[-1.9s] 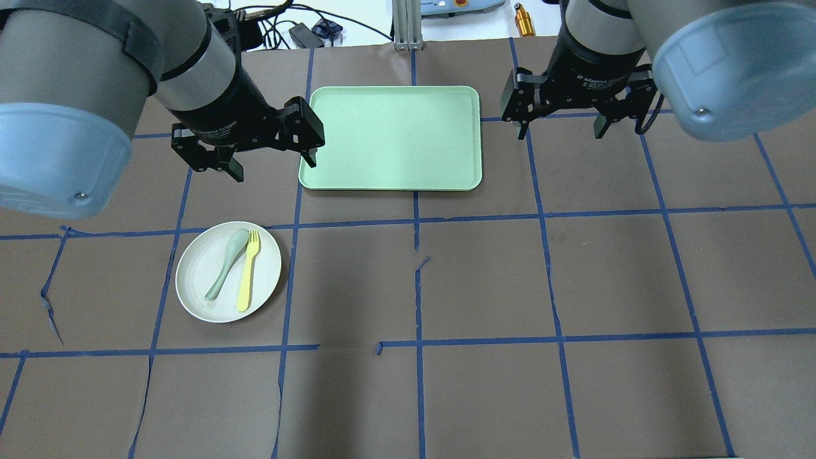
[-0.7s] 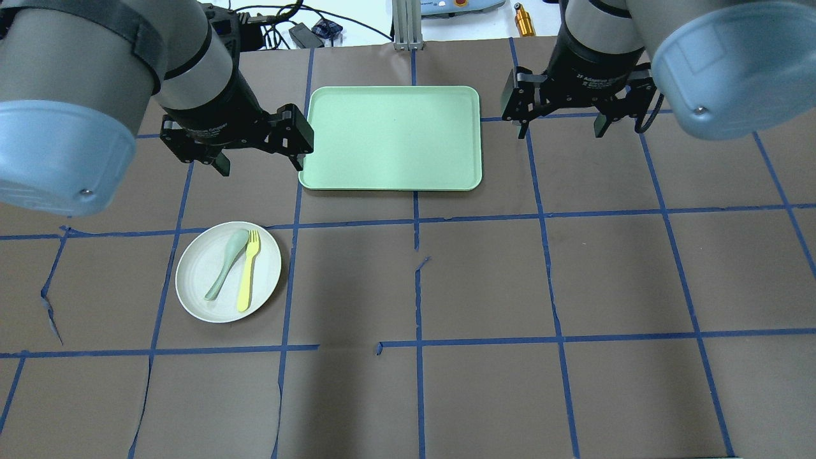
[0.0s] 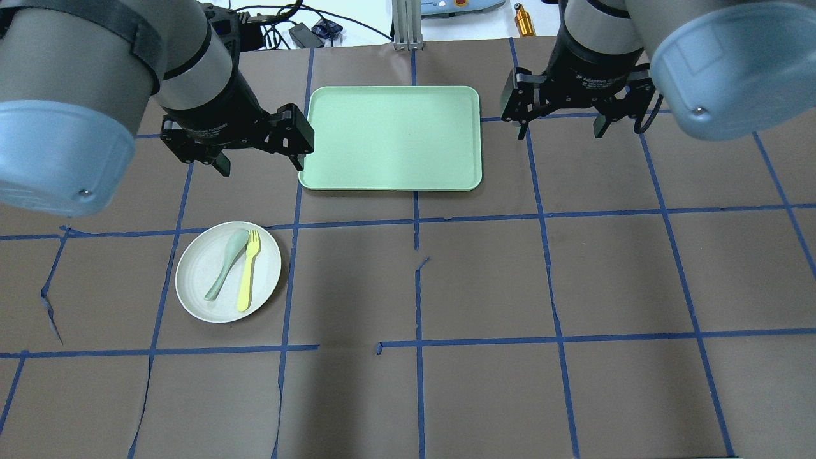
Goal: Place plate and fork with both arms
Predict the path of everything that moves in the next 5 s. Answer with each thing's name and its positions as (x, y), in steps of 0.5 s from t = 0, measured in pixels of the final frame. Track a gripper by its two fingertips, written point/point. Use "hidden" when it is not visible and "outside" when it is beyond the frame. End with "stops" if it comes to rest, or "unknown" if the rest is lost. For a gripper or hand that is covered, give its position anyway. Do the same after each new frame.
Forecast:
white round plate: (228, 272) (228, 272) (228, 272) (228, 272) (228, 272) (228, 272) (228, 272) (228, 272) (225, 274) (229, 269) (269, 228)
yellow plastic fork: (249, 270) (249, 270) (249, 270) (249, 270) (249, 270) (249, 270) (249, 270) (249, 270) (244, 274) (246, 270) (286, 230)
pale green spoon: (228, 263) (228, 263) (228, 263) (228, 263) (228, 263) (228, 263) (228, 263) (228, 263) (223, 267) (225, 264) (263, 225)
robot's left gripper: (231, 169)/(298, 163) (231, 170)/(298, 163) (231, 170)/(298, 164) (231, 170)/(298, 164) (232, 171)/(298, 165) (202, 195)/(261, 193) (152, 251)/(199, 251) (154, 280)/(194, 279) (165, 282)/(196, 281) (180, 276)/(188, 276) (214, 229)/(216, 228)

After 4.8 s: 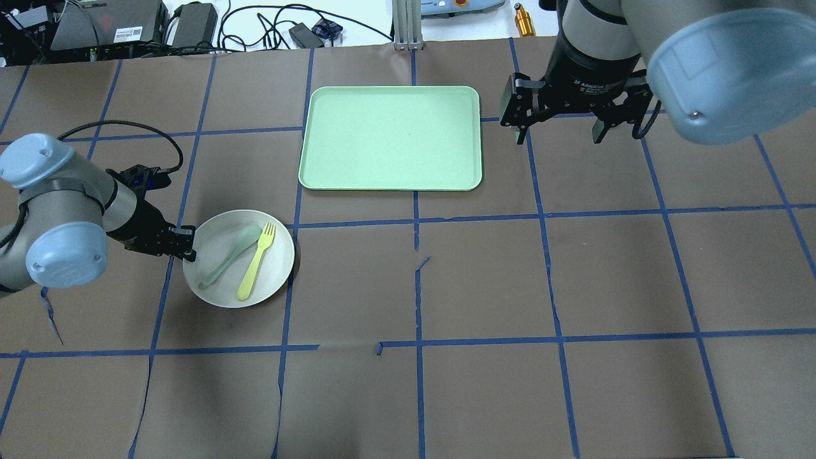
white round plate: (238, 259) (301, 195) (356, 147) (384, 141) stops
yellow plastic fork: (256, 261) (318, 197) (370, 148) (397, 141) stops
pale green spoon: (233, 254) (294, 194) (347, 148) (376, 140) stops
robot's left gripper: (191, 257)/(195, 256) (247, 197)/(248, 196) (316, 153)/(318, 152) (339, 150)/(341, 149) (336, 146)/(344, 142) (283, 141)/(322, 128) (237, 183)/(292, 168) (208, 173)/(272, 157) (201, 161)/(266, 150) (203, 163)/(268, 157) (203, 165)/(267, 160)
robot's right gripper: (523, 137)/(593, 137) (523, 137)/(593, 137) (523, 137)/(593, 137) (522, 138)/(592, 137) (522, 138)/(592, 137) (523, 138)/(593, 137) (523, 137)/(593, 136) (523, 137)/(593, 136) (520, 137)/(589, 136) (502, 137)/(569, 129) (419, 103)/(471, 98)

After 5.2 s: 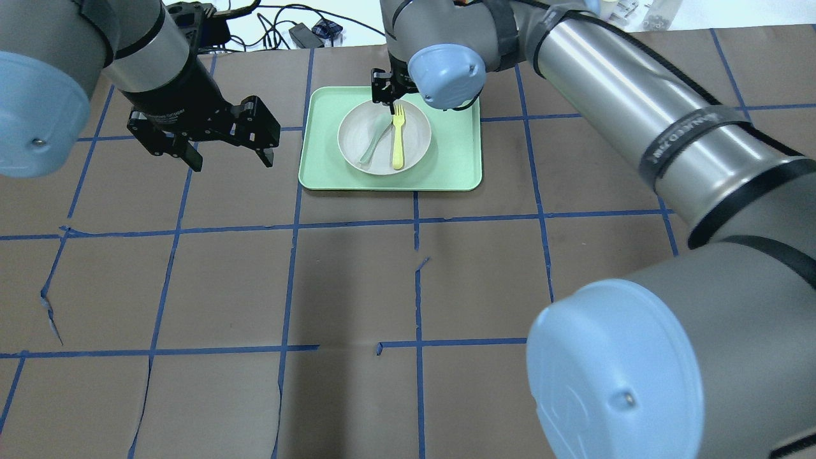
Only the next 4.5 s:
yellow plastic fork: (398, 136) (398, 136) (397, 136) (397, 135) (397, 134) (439, 121) (451, 128) (454, 135) stops
robot's right gripper: (397, 109)/(445, 106) (385, 136)/(425, 134) (383, 149)/(414, 148) (393, 154)/(407, 153) (396, 150)/(406, 150) (434, 131)/(445, 131) (453, 147)/(464, 146) (451, 135)/(483, 133) (492, 108)/(551, 106) (516, 94)/(584, 91)

